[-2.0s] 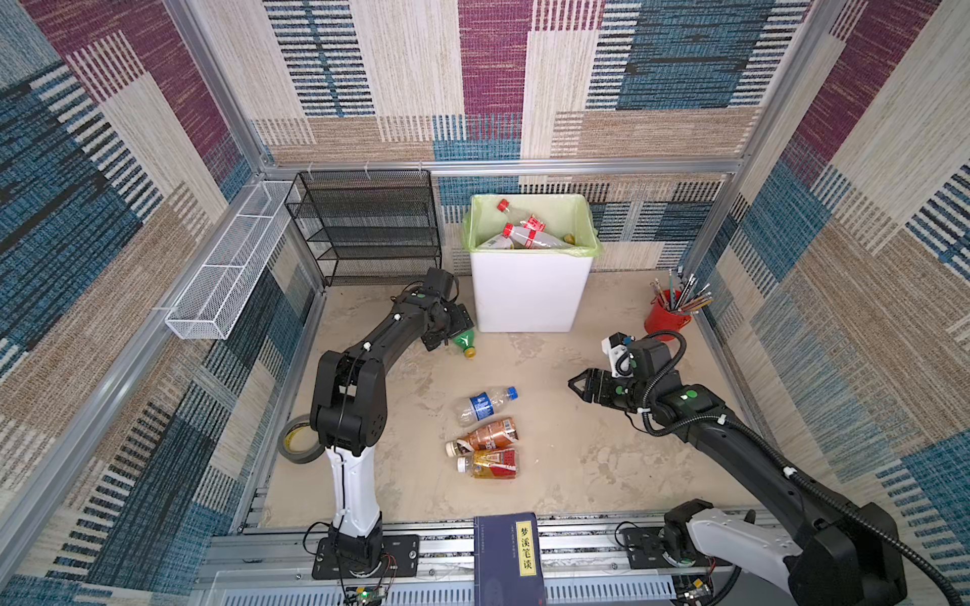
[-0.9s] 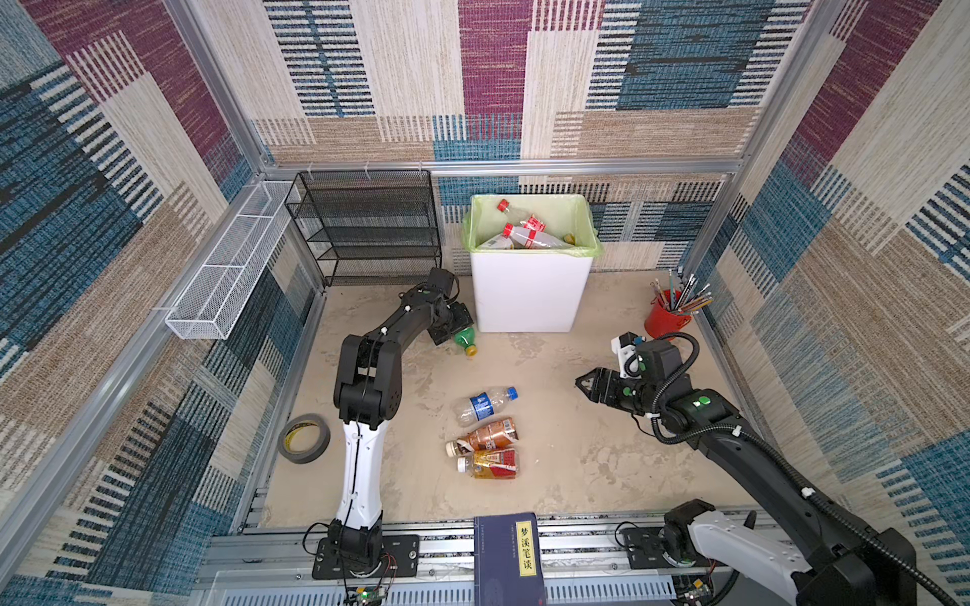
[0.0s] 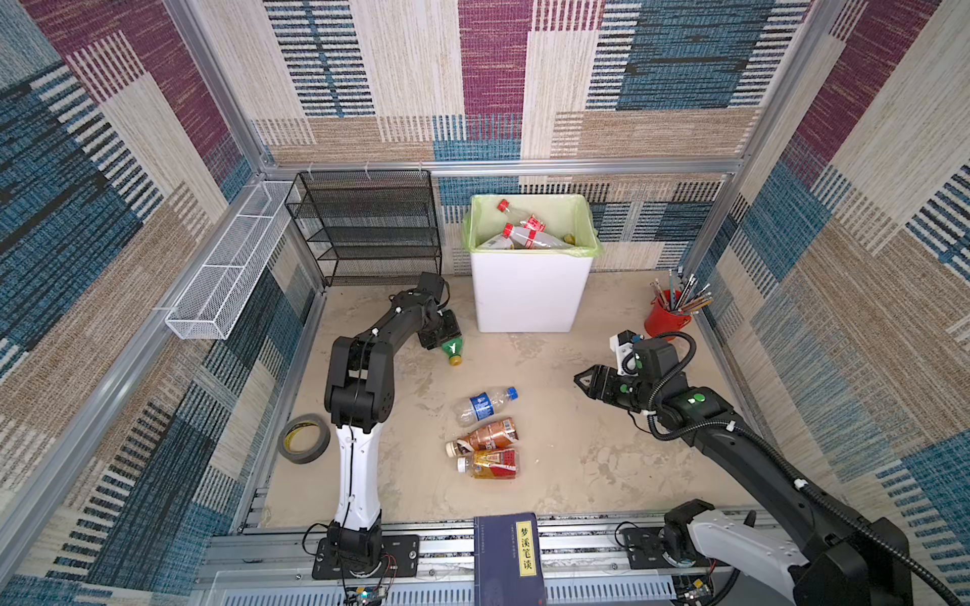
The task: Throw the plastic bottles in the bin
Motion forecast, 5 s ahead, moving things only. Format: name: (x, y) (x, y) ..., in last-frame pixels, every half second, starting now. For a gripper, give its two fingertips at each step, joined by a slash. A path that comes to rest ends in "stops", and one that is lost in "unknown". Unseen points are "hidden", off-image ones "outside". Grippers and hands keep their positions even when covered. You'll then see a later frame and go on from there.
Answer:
green plastic bottle: (447, 338) (446, 358) (437, 377) (437, 380) (453, 260) (490, 197) (536, 222) (573, 242) stops
left gripper: (435, 344)/(459, 333) (435, 362)/(455, 355) (426, 375)/(448, 377) (425, 385)/(448, 385) (440, 275)/(468, 269) (437, 206)/(467, 201) (415, 215)/(445, 216) (394, 258)/(424, 259) (384, 385)/(411, 375) (382, 428)/(407, 422) (381, 451)/(409, 446)
right gripper: (574, 379)/(590, 367) (568, 373)/(585, 362) (558, 373)/(575, 361) (556, 376)/(574, 364) (565, 381)/(583, 371) (570, 383)/(588, 374) (570, 383)/(588, 373) (560, 392)/(577, 380) (516, 429)/(530, 412) (491, 457)/(500, 439) (483, 473)/(489, 452)

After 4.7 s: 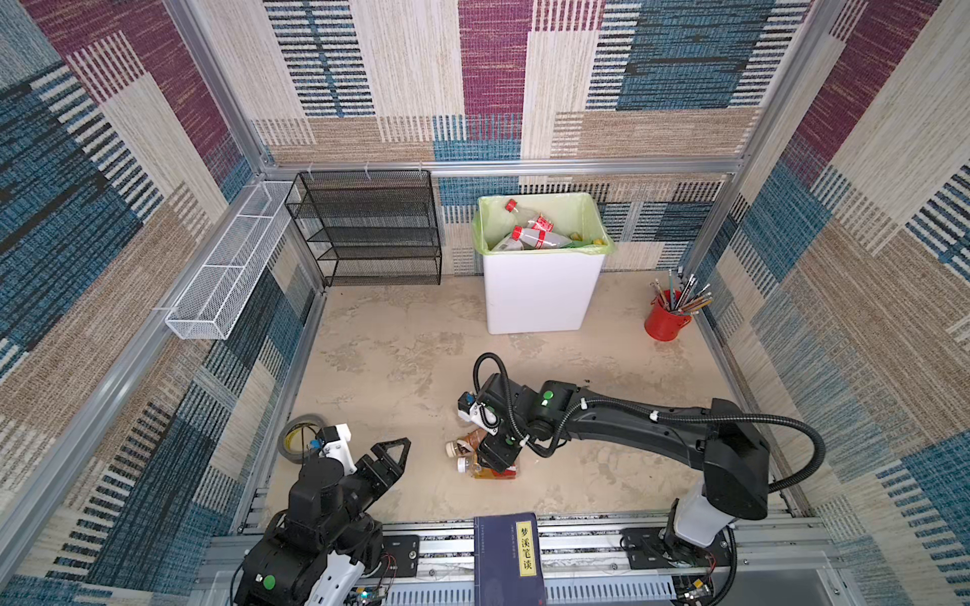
amber bottle with red label: (490, 464) (490, 464) (490, 467) (490, 470) (502, 469) (518, 452) (545, 423) (572, 420) (593, 413) (602, 393) (612, 314)
left gripper: (380, 445)/(408, 439) (382, 456)/(411, 451) (380, 458)/(409, 452) (379, 459)/(408, 454) (380, 459)/(409, 455) (384, 453)/(413, 450) (393, 437)/(420, 437) (399, 407)/(423, 409) (401, 391)/(423, 393) (406, 381)/(428, 383) (405, 379)/(428, 380)
right gripper: (485, 470)/(491, 450) (482, 476)/(488, 454) (484, 477)/(490, 456) (486, 480)/(495, 459) (496, 480)/(508, 460) (510, 459)/(527, 446) (537, 426)/(559, 424) (565, 420)/(586, 425) (587, 412)/(607, 420) (592, 392)/(616, 401) (600, 314)/(628, 321)

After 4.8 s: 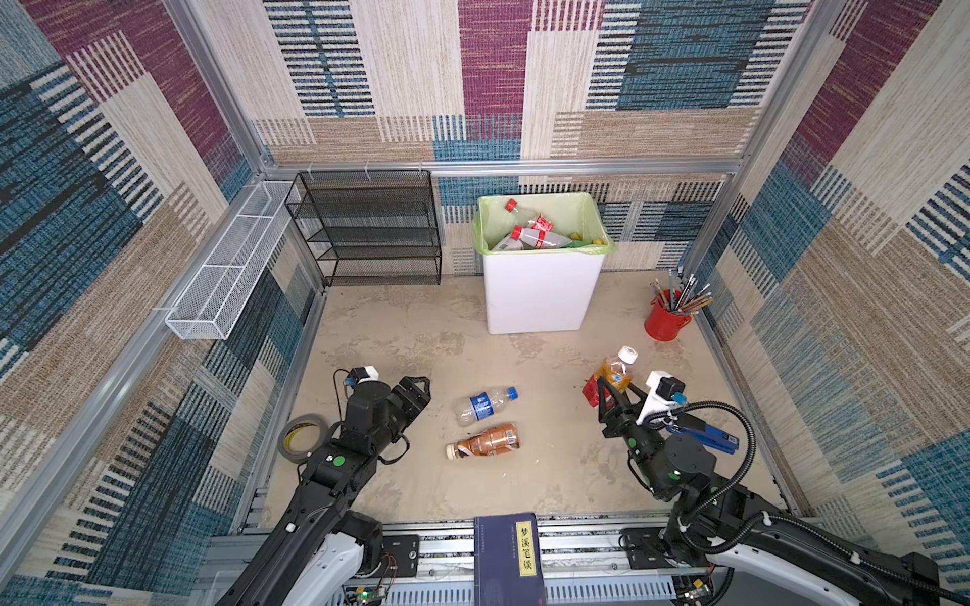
amber bottle with red label: (609, 379) (616, 218) (584, 211) (576, 225) stops
left gripper: (406, 379)/(429, 380) (404, 380)/(426, 379) (403, 379)/(424, 377) (402, 376)/(423, 373) (400, 382)/(422, 380) (382, 409)/(404, 405) (379, 423)/(403, 420) (376, 430)/(401, 426) (373, 436)/(400, 432) stops
right gripper: (599, 379)/(624, 386) (602, 218)/(634, 223) (622, 119)/(674, 117) (593, 238)/(626, 238) (525, 348)/(549, 337) (497, 412)/(515, 396) (478, 443)/(490, 426) (474, 451)/(484, 431) (472, 455)/(481, 435) (480, 460)/(490, 438) (482, 459)/(493, 439)

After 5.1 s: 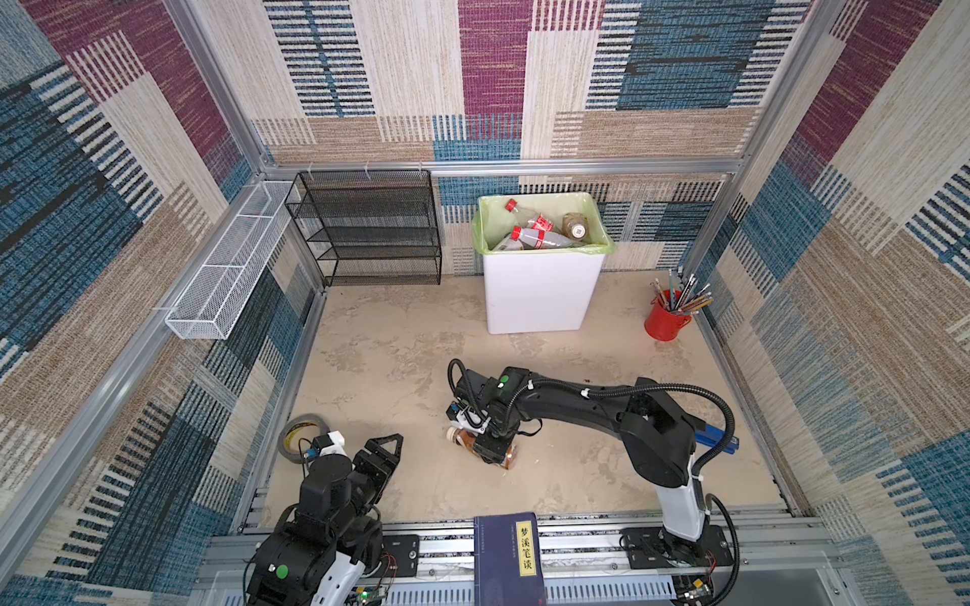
brown coffee bottle: (482, 447) (468, 438) (496, 409) (561, 383) (581, 383) (597, 381) (594, 332) (527, 221) (529, 210) (541, 214) (553, 218)
left gripper: (374, 439)/(402, 435) (374, 439)/(402, 435) (377, 432)/(404, 427) (391, 406)/(416, 406) (405, 382)/(427, 384) (415, 371)/(437, 372) (417, 367)/(440, 370) (409, 363)/(433, 362) (416, 356)/(439, 358) (427, 350)/(447, 355) (437, 343)/(455, 352)
right gripper: (482, 459)/(493, 439) (473, 453)/(487, 435) (494, 425)/(514, 411) (550, 395)/(574, 393) (571, 393)/(594, 396) (586, 390)/(609, 396) (585, 328)/(611, 338) (538, 159)/(572, 165) (541, 207)/(572, 210) (552, 288)/(578, 288) (562, 370)/(584, 365)

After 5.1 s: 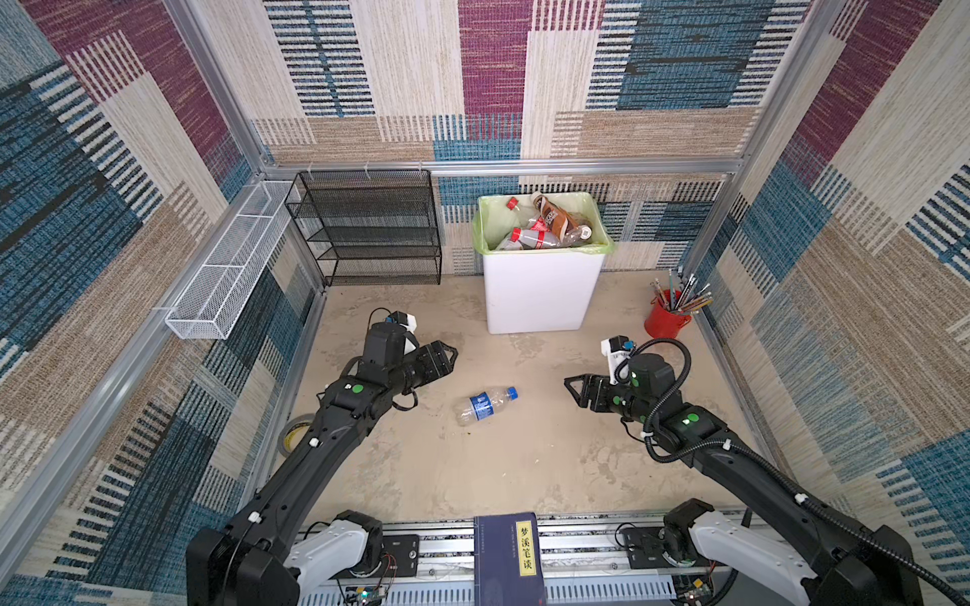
clear bottle with blue label: (485, 405) (485, 405) (485, 405) (487, 407) (490, 411) (491, 412) (493, 412) (493, 414) (503, 321) (514, 228) (511, 191)
left gripper: (438, 342)/(456, 351) (474, 355)/(487, 370) (494, 376)/(507, 392) (492, 393)/(510, 410) (485, 400)/(504, 418) (483, 403)/(502, 420) (482, 403)/(500, 420) (483, 403)/(502, 420) (493, 320)/(517, 329) (503, 236)/(532, 238) (500, 169)/(535, 168)
right gripper: (564, 380)/(585, 376) (567, 396)/(587, 391) (570, 403)/(590, 398) (573, 403)/(593, 399) (576, 403)/(596, 400) (576, 405)/(596, 401) (576, 405)/(596, 401) (574, 398)/(596, 395) (576, 393)/(597, 390) (577, 387)/(599, 385) (581, 385)/(604, 384)

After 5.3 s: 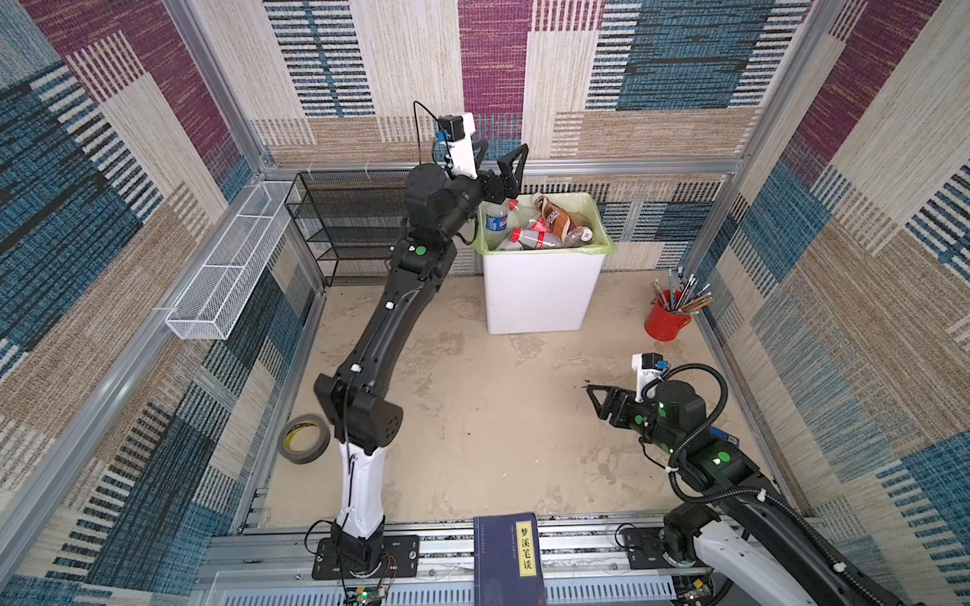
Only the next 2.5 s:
left gripper: (485, 142)/(526, 145) (451, 290)/(473, 284) (403, 362)/(420, 355) (379, 375)/(396, 369) (376, 371)/(394, 365) (376, 365)/(396, 359)
right gripper: (587, 386)/(611, 388) (587, 367)/(608, 366) (619, 349)/(640, 356) stops

